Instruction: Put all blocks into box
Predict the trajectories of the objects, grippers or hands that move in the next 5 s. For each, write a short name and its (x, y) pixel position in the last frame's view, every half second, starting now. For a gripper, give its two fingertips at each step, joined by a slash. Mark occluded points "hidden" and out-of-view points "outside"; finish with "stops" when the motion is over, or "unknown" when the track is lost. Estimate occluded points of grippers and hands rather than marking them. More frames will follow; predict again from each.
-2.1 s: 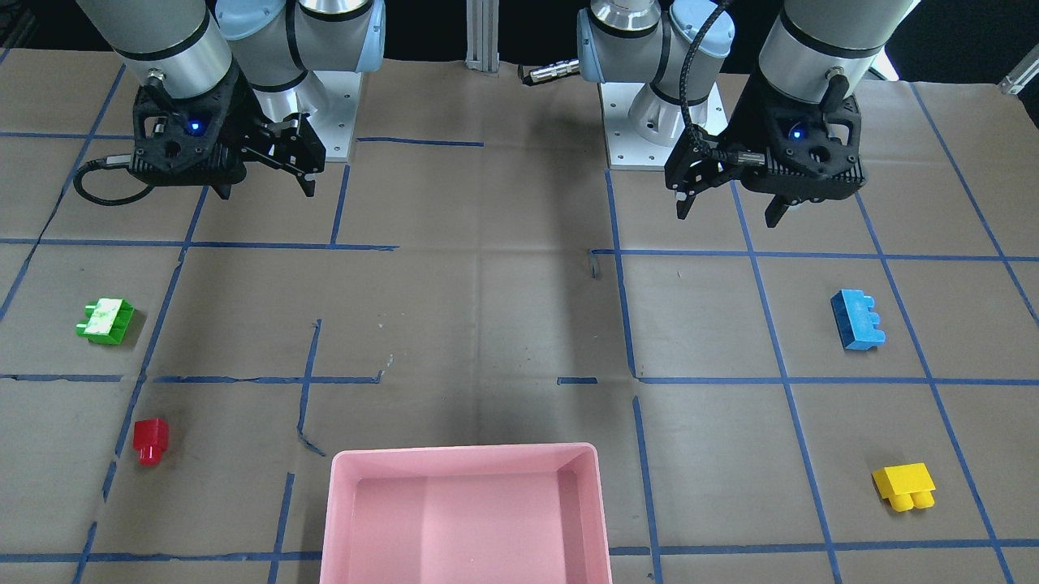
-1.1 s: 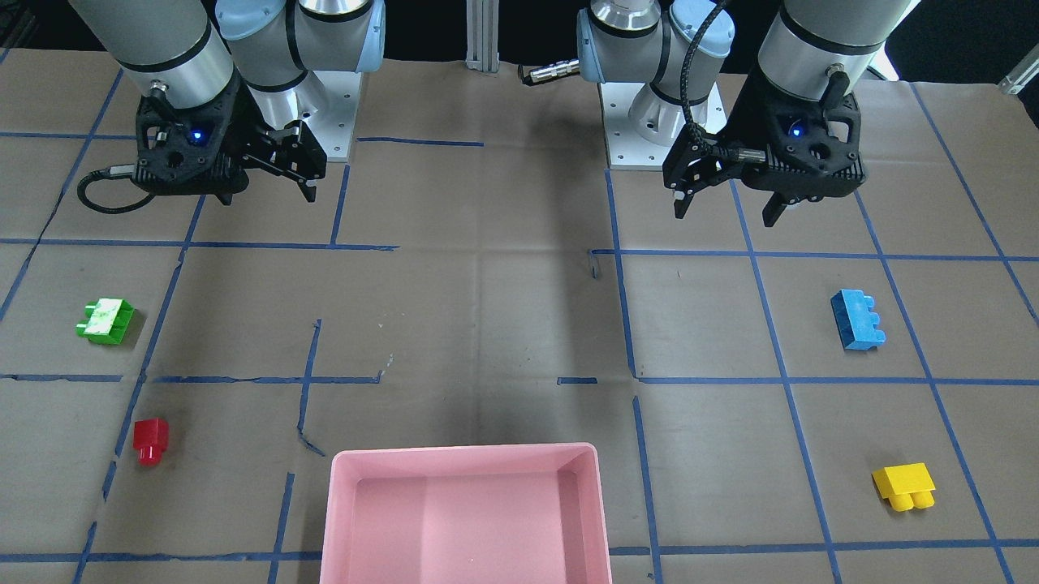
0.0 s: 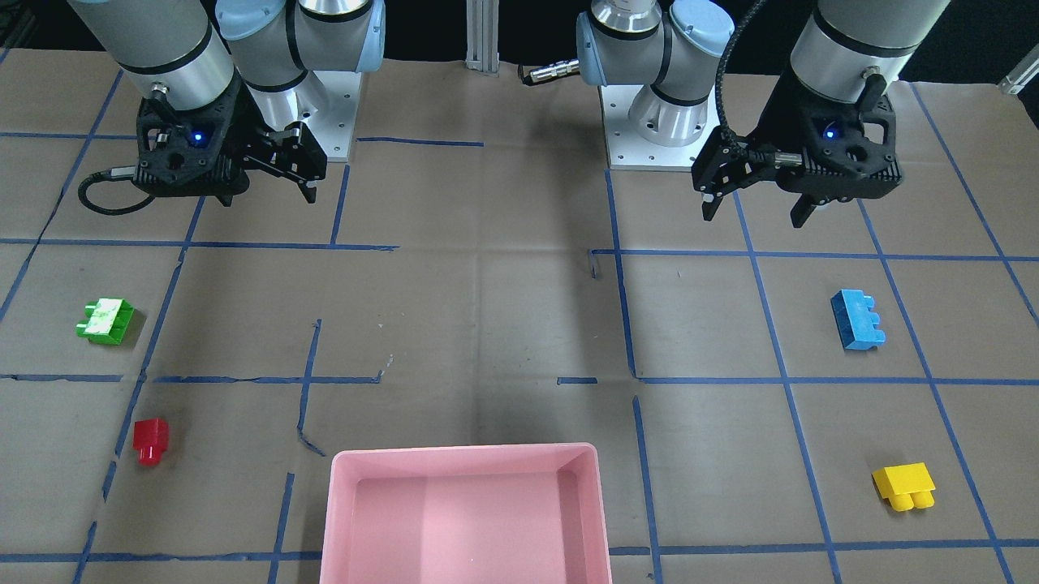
robot's left gripper: (794, 225)/(714, 219) (937, 224)/(861, 218) (1004, 201)/(937, 192) (1003, 215)/(941, 208) (965, 266)/(909, 264) (929, 306)/(881, 305) (897, 321)/(851, 320) (887, 331)/(841, 331) (888, 332)/(842, 330) (872, 331)/(841, 330) (872, 325)/(842, 323)
robot's right gripper: (311, 200)/(235, 202) (301, 204)/(223, 208) (197, 217)/(118, 224) (87, 253)/(8, 254) (83, 278)/(18, 278) (93, 306)/(28, 305) (104, 313)/(43, 313) (115, 314)/(55, 315) (125, 316)/(66, 316) stops

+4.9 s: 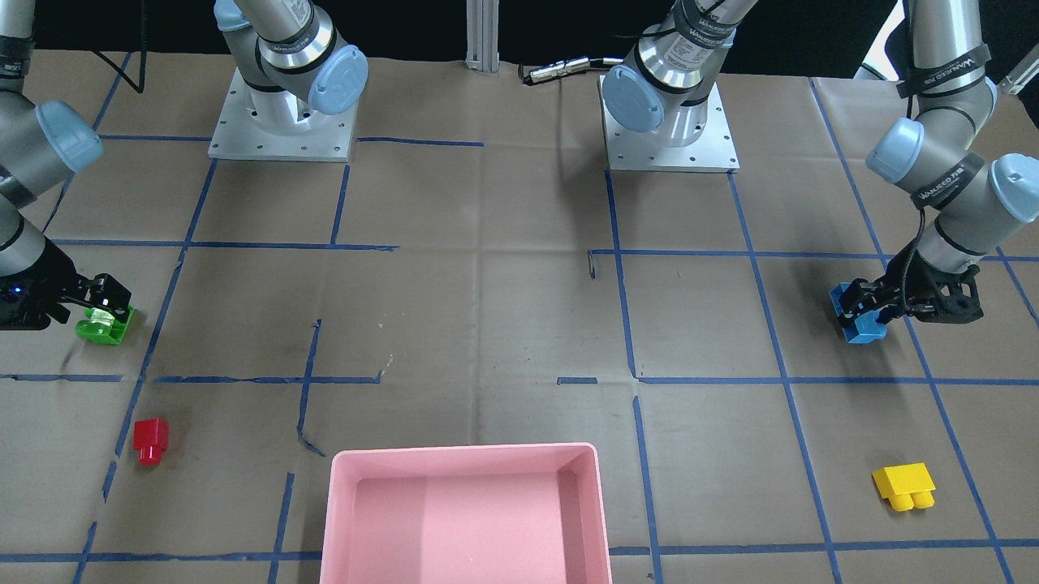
green block: (106, 321) (101, 323) (89, 324) (52, 321) (16, 319) (25, 327) (46, 338) (96, 364) (207, 418) (317, 473) (416, 536)
blue block: (859, 313) (891, 307) (883, 320) (751, 397) (619, 474) (572, 516) (548, 549) (532, 571) stops
robot's left gripper: (872, 325)/(841, 324) (901, 320)/(868, 318) (959, 339)/(918, 332) (860, 439)/(810, 436) (650, 489)/(597, 494) (580, 540)/(529, 547) (574, 554)/(503, 564) (626, 547)/(545, 561) (809, 519)/(727, 536) (1003, 476)/(925, 483) outside/(967, 431)
robot's right gripper: (125, 318)/(69, 318) (129, 322)/(80, 322) (126, 319)/(88, 319) (102, 316)/(62, 316) (47, 314)/outside (43, 319)/outside (80, 337)/(31, 338) (115, 353)/(66, 355) (189, 394)/(136, 396) (344, 459)/(293, 459) (459, 527)/(409, 526)

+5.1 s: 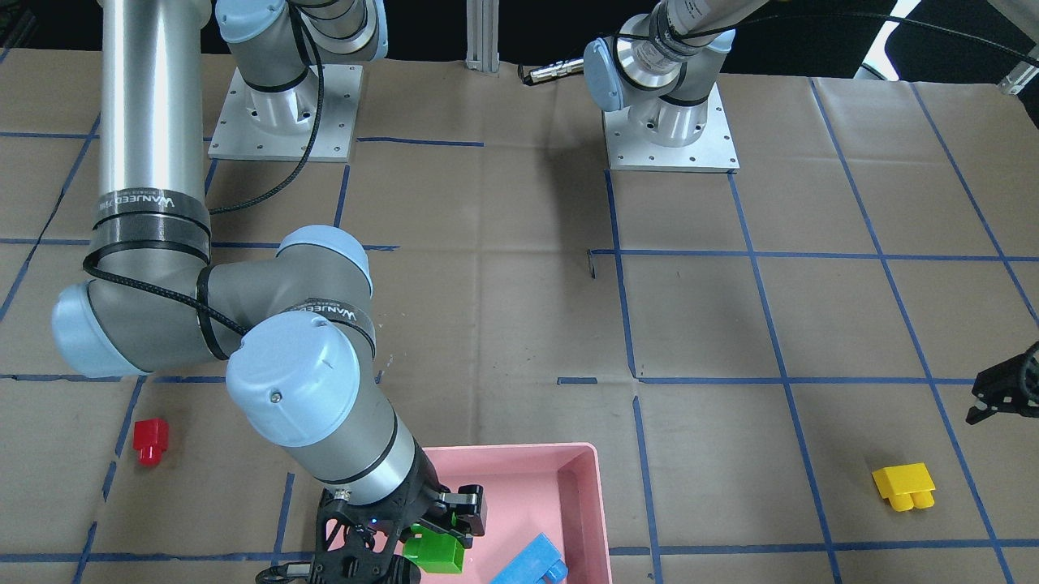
green block: (433, 548) (438, 560) (442, 573) (445, 582) stops
red block: (149, 440) (149, 440) (149, 440) (149, 440) (149, 440) (149, 440) (149, 440) (149, 440) (136, 444) (123, 449) (174, 462)
robot's left gripper: outside/(970, 423) (1036, 457)/(982, 391) (1002, 482)/(967, 413) (964, 521)/(934, 454) (930, 523)/(903, 459) (922, 507)/(898, 446) (913, 501)/(890, 441) (917, 506)/(894, 446) (922, 509)/(897, 449) (917, 510)/(894, 450) (910, 509)/(890, 457)
robot's right gripper: (464, 535)/(413, 534) (478, 548)/(400, 548) (378, 496)/(294, 500) (200, 449)/(110, 458) (176, 419)/(103, 429) (163, 426)/(94, 436) (179, 430)/(114, 441) (186, 431)/(123, 441) (174, 434)/(146, 439) (153, 443)/(126, 447) (159, 441)/(130, 444)

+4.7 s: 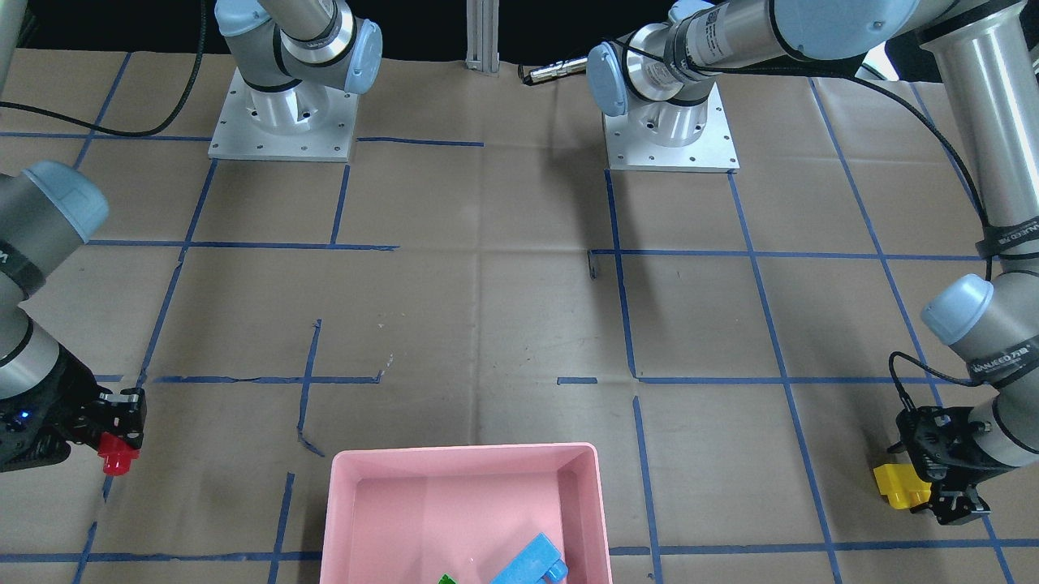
red block: (117, 451) (226, 471) (335, 492) (444, 513) (470, 513) (479, 509) stops
yellow block: (904, 485) (924, 488) (944, 491) (964, 494) (925, 511) (868, 529) (751, 536) (634, 542) (580, 554) (539, 565) (540, 565)
robot's left gripper: (914, 508)/(892, 453) (909, 508)/(892, 463) (917, 510)/(902, 470) (963, 522)/(941, 480) (978, 544)/(940, 499) (882, 552)/(836, 512) (756, 553)/(706, 528) (627, 542)/(578, 533) (567, 559)/(519, 555) (588, 537)/(513, 533) (706, 450)/(625, 439)
robot's right gripper: (141, 443)/(113, 447) (214, 442)/(186, 444) (381, 465)/(355, 464) (472, 502)/(446, 501) (498, 495)/(447, 494) (445, 464)/(373, 468) (358, 361)/(280, 370) (321, 246)/(243, 249) (316, 195)/(239, 195) (310, 170)/(230, 169) (312, 167)/(232, 166)

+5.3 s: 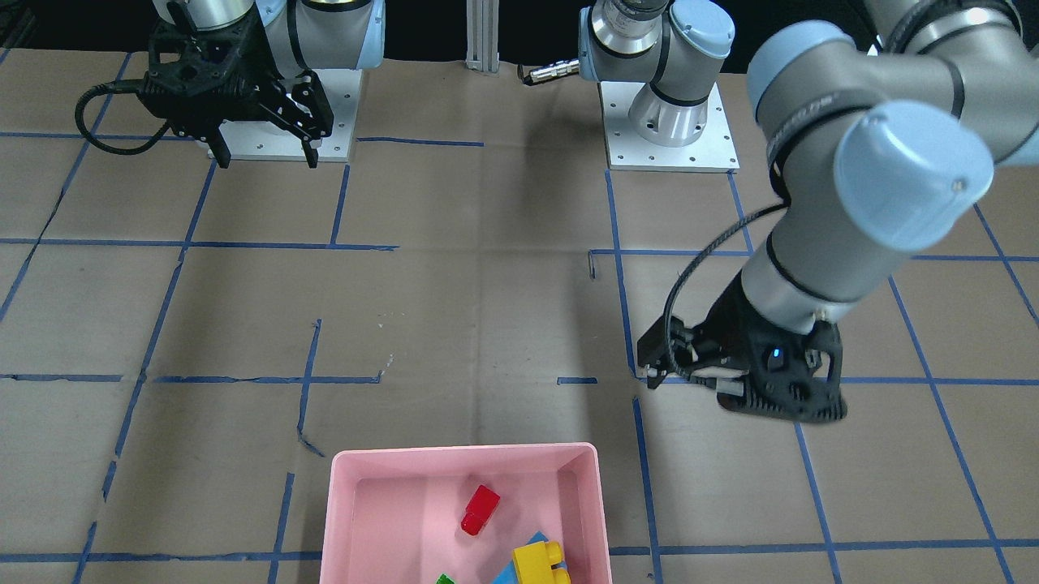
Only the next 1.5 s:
robot's left gripper: (733, 373)/(653, 361) (745, 286)/(668, 272) (755, 266)/(677, 252) (759, 257)/(679, 242)

